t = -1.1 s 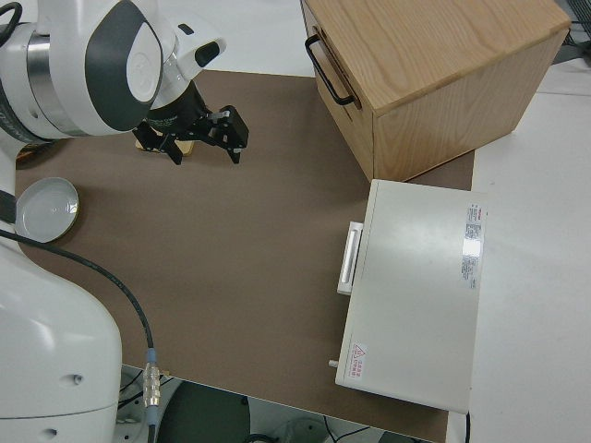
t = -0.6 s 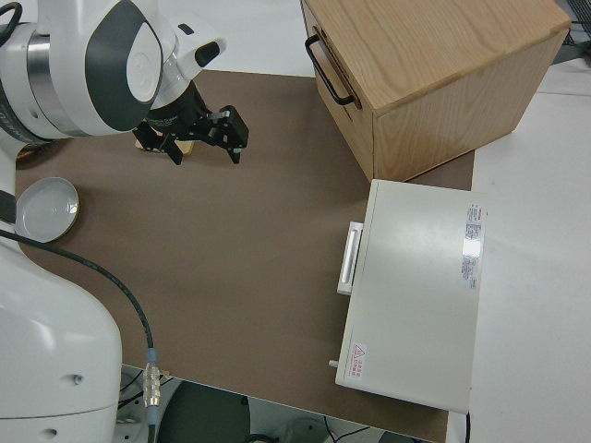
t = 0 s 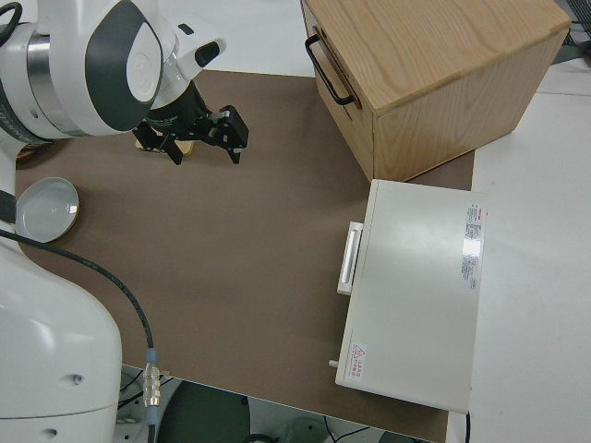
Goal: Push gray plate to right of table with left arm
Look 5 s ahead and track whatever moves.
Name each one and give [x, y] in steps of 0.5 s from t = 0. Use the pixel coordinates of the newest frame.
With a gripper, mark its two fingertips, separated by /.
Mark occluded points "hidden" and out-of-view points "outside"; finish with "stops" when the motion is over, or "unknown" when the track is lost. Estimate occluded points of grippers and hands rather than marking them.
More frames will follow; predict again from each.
gray plate: [46, 210] [46, 210] [46, 210] [46, 210] [46, 210] [46, 210] [50, 210] [58, 211] [91, 225] [125, 239] [161, 257]
left gripper: outside outside [18, 177]/[2, 192] [20, 183]/[6, 195] [22, 194]/[12, 201] [25, 204]/[18, 207] [29, 208]/[25, 208] [36, 209]/[32, 209] [66, 226]/[63, 225] [97, 243]/[94, 242] [133, 263]/[128, 264]

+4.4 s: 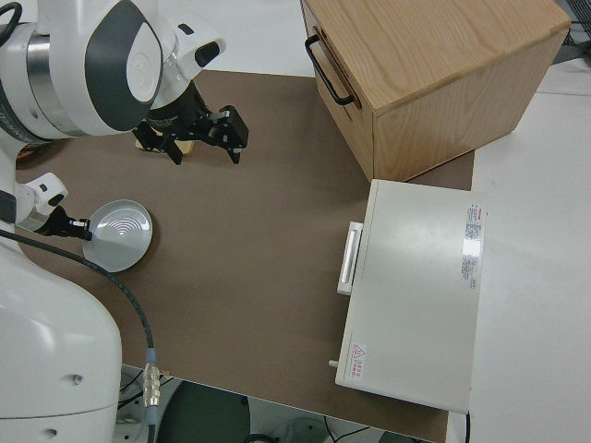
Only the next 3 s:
gray plate: [117, 235] [154, 253] [190, 271] [197, 273] stops
left gripper: [90, 239]/[87, 238] [126, 259]/[121, 260] [161, 279]/[156, 281] [169, 271]/[149, 277] [172, 259]/[135, 268] outside outside

